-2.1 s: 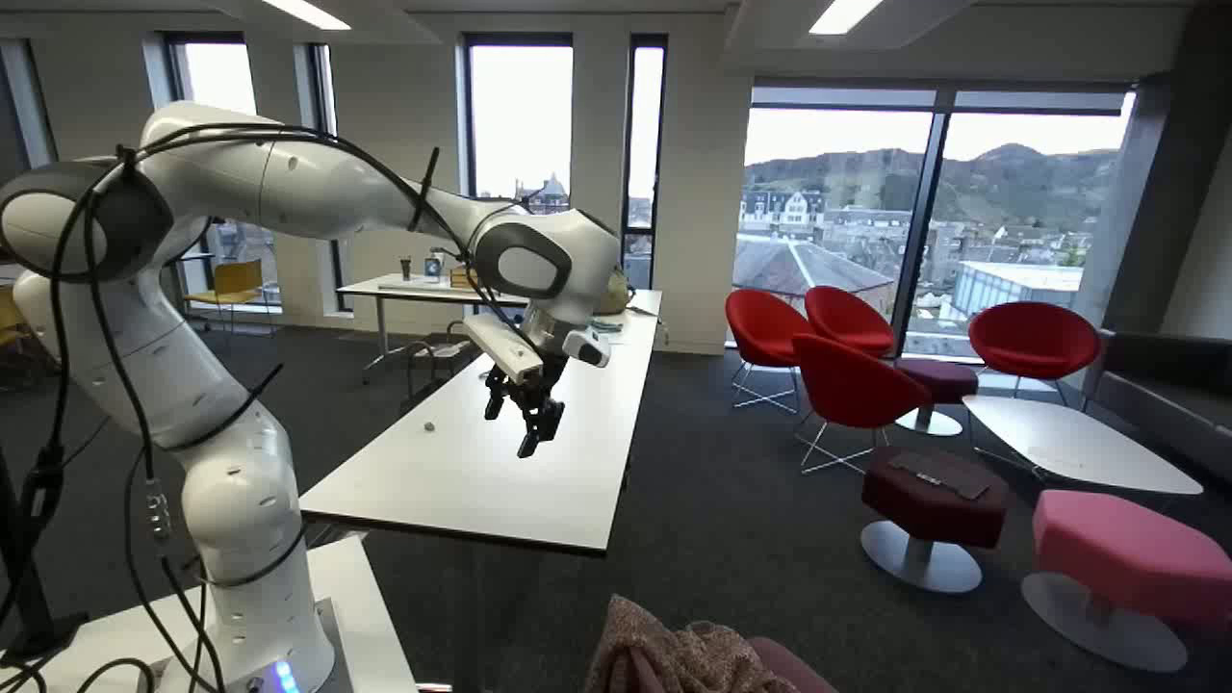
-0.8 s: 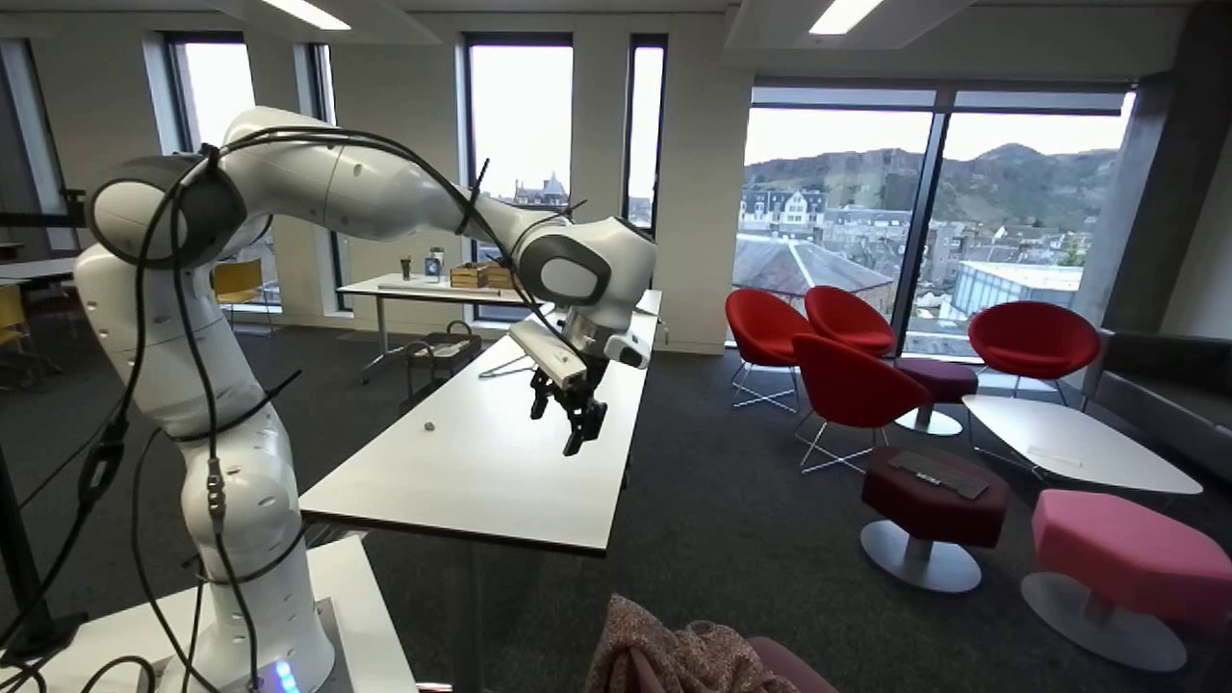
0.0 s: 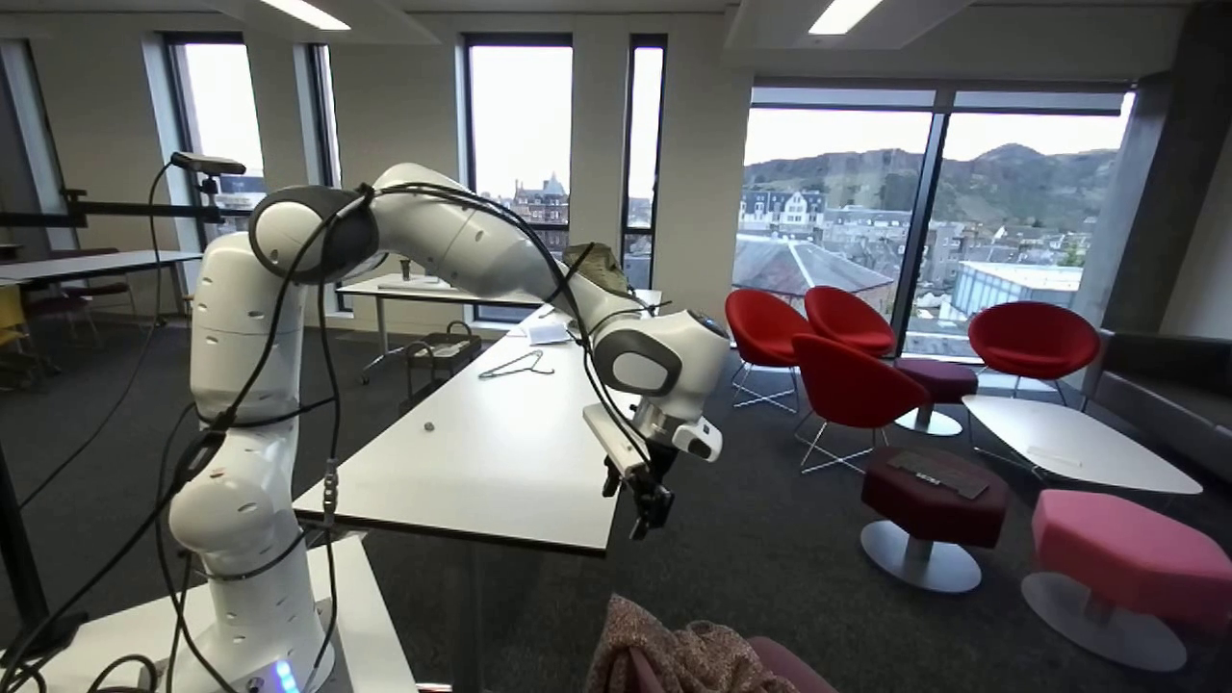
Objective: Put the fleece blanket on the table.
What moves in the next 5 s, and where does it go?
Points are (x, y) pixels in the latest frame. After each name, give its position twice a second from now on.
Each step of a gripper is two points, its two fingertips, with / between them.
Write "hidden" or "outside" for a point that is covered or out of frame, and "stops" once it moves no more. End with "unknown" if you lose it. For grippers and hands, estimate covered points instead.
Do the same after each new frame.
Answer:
gripper: (634, 539)/(609, 500) (635, 544)/(610, 504) (637, 553)/(613, 513) (646, 578)/(623, 536) (643, 624)/(623, 576) (640, 630)/(621, 582) (648, 617)/(630, 571) (656, 625)/(641, 578) (647, 652)/(635, 604) (643, 646)/(637, 617) (641, 630)/(638, 621)

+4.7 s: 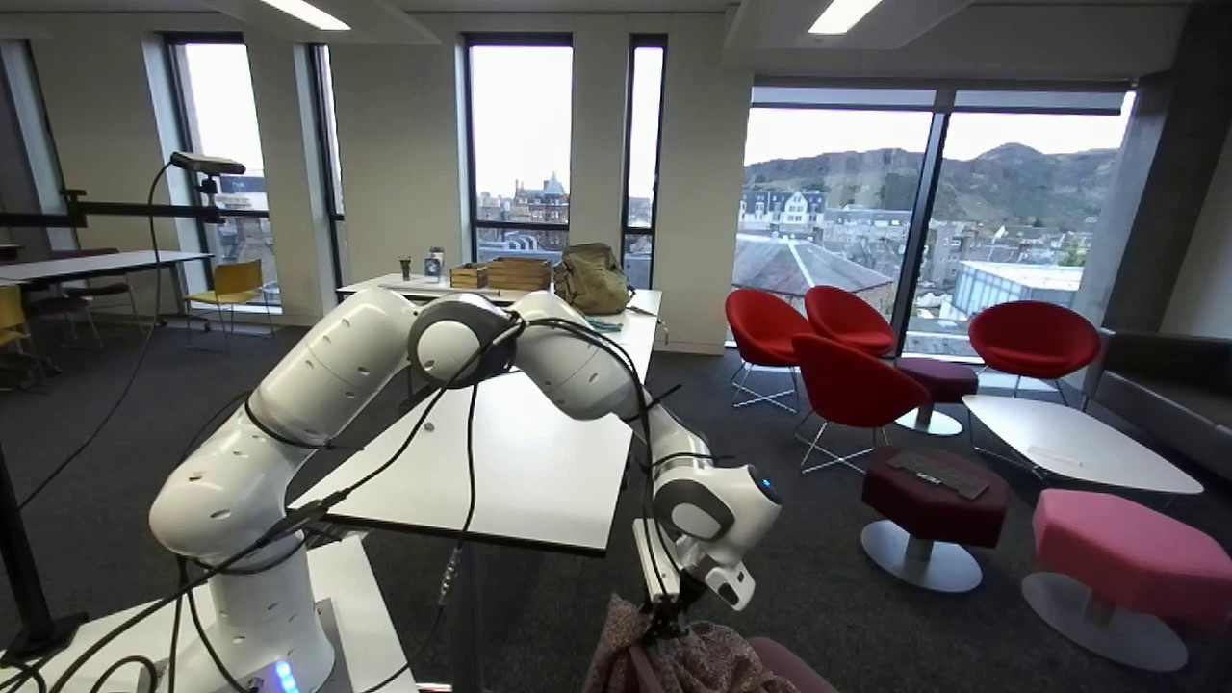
brown fleece blanket: (678, 662) (661, 647) (644, 632) (620, 614) (579, 592) (539, 570) (497, 554) (455, 542) stops
gripper: (643, 641)/(638, 622) (635, 615)/(633, 608) (619, 552)/(617, 546) (574, 490)/(571, 484) (533, 451)/(529, 447) (485, 387)/(480, 385) (431, 350)/(425, 350) (437, 346)/(431, 347) (463, 372)/(458, 371) (489, 388)/(484, 388) (490, 381)/(485, 380)

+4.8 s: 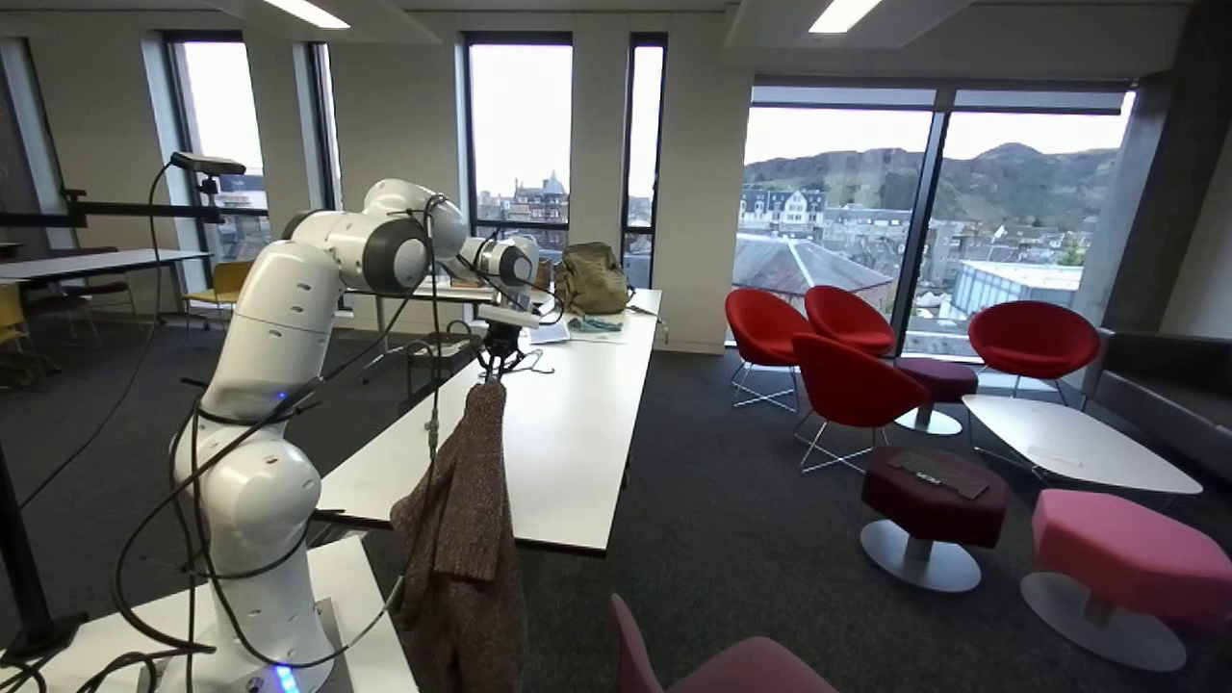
brown fleece blanket: (464, 558) (442, 539) (421, 520) (414, 509) (418, 510) (421, 510) (429, 493) (436, 476) (442, 463) (440, 482) (437, 500)
gripper: (495, 390)/(490, 389) (470, 362)/(465, 362) (438, 329)/(433, 329) (467, 328)/(462, 327) (469, 334)/(464, 334) (479, 335)/(474, 334) (492, 292)/(487, 293) (471, 248)/(467, 249) (460, 239)/(457, 242) (481, 288)/(479, 290) (476, 340)/(473, 341)

